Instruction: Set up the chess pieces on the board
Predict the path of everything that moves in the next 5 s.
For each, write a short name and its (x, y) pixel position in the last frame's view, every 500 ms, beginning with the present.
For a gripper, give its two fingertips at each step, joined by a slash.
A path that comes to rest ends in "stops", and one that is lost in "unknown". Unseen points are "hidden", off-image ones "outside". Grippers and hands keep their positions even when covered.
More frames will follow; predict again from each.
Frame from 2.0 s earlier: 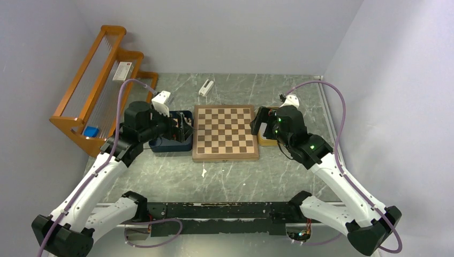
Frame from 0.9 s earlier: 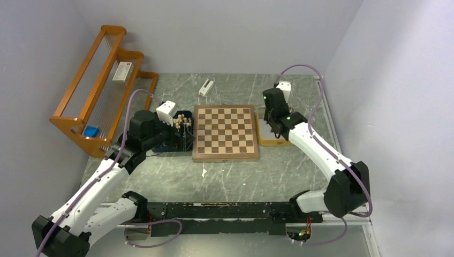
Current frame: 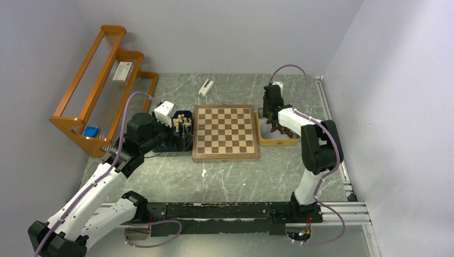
robot's right gripper: (268, 112)/(274, 112) (269, 110)/(273, 110) (270, 109)/(274, 110) (270, 109)/(274, 110) (273, 110)/(275, 110) (271, 95)/(272, 95) (249, 97)/(252, 97) (268, 111)/(273, 111) (266, 115)/(272, 115) (266, 117)/(271, 117) (266, 119)/(271, 119)

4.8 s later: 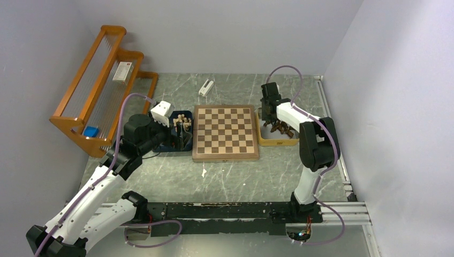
tall dark chess piece: (267, 124) (267, 124) (266, 110) (242, 105) (227, 107) (221, 110) stops
robot's right gripper: (266, 118)/(270, 118) (266, 120)/(270, 120) (269, 108)/(272, 108) (240, 98)/(243, 97) (223, 108)/(225, 107) stops

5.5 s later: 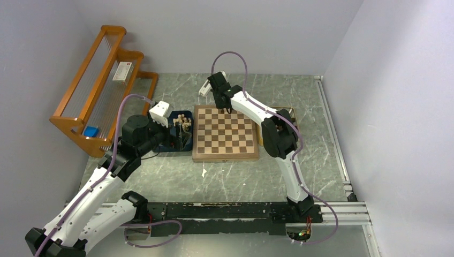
robot's right gripper: (221, 105)/(223, 105) (221, 105)/(223, 105) (220, 106)/(223, 105) (220, 105)/(222, 104) (220, 104)/(222, 103) (218, 110)/(224, 108) (217, 103)/(231, 100) (262, 104)/(268, 103) (277, 107)/(283, 107) (275, 111)/(281, 111) (274, 113)/(280, 113)

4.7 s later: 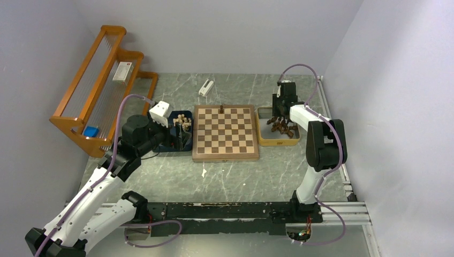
dark chess piece: (272, 120) (272, 121) (271, 117) (274, 116) (273, 113) (265, 106) (250, 111) (240, 112) (236, 108) (232, 102) (230, 97)
robot's left gripper: (173, 125)/(191, 134) (173, 126)/(191, 134) (173, 126)/(191, 134) (173, 126)/(191, 134) (174, 126)/(191, 134) (184, 129)/(198, 135) (199, 122)/(211, 124) (203, 116)/(214, 118) (213, 110)/(221, 113) (228, 112)/(235, 116) (232, 102)/(238, 106)
robot's right gripper: (275, 112)/(280, 112) (273, 114)/(278, 114) (275, 114)/(277, 114) (277, 113)/(278, 113) (277, 108)/(278, 108) (266, 101)/(268, 101) (251, 105)/(252, 105) (241, 106)/(242, 106) (235, 102)/(236, 102) (236, 93)/(237, 93) (236, 94)/(236, 94)

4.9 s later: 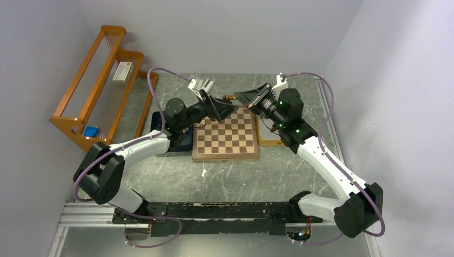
dark chess piece: (230, 97) (231, 98) (233, 100) hidden hidden (241, 111) stops
robot's left gripper: (232, 104)/(238, 108) (231, 100)/(236, 103) (230, 104)/(232, 105) (214, 117)/(216, 118) (197, 127)/(199, 127) (194, 133)/(196, 133) (194, 133)/(196, 134) (194, 133)/(196, 134) (194, 133)/(195, 134) (197, 132)/(199, 132) (201, 122)/(202, 121)
robot's right gripper: (235, 94)/(236, 94) (236, 94)/(237, 95) (238, 97)/(239, 97) (248, 91)/(249, 91) (248, 104)/(249, 104) (242, 108)/(244, 107) (240, 108)/(242, 107) (240, 106)/(241, 106) (237, 106)/(241, 106) (232, 100)/(241, 100) (222, 116)/(230, 113)

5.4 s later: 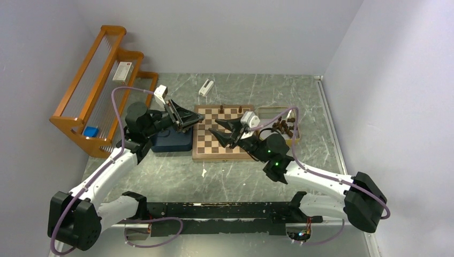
dark chess piece: (201, 118) (201, 119) (201, 119) (201, 119) (205, 114) (224, 112) hidden hidden hidden hidden (217, 132)
robot's left gripper: (202, 118)/(203, 117) (202, 120)/(202, 118) (202, 120)/(202, 118) (201, 120)/(201, 118) (200, 126)/(202, 119) (193, 118)/(200, 123) (210, 126)/(214, 140) (220, 131)/(222, 145) (221, 135)/(221, 137) stops
robot's right gripper: (209, 127)/(215, 120) (199, 129)/(204, 122) (198, 126)/(203, 120) (197, 121)/(198, 120) (209, 115)/(211, 114) (238, 98)/(240, 97) (227, 124)/(228, 124) (221, 134)/(222, 133) (219, 133)/(220, 132) (217, 125)/(219, 123) (217, 126)/(222, 123)

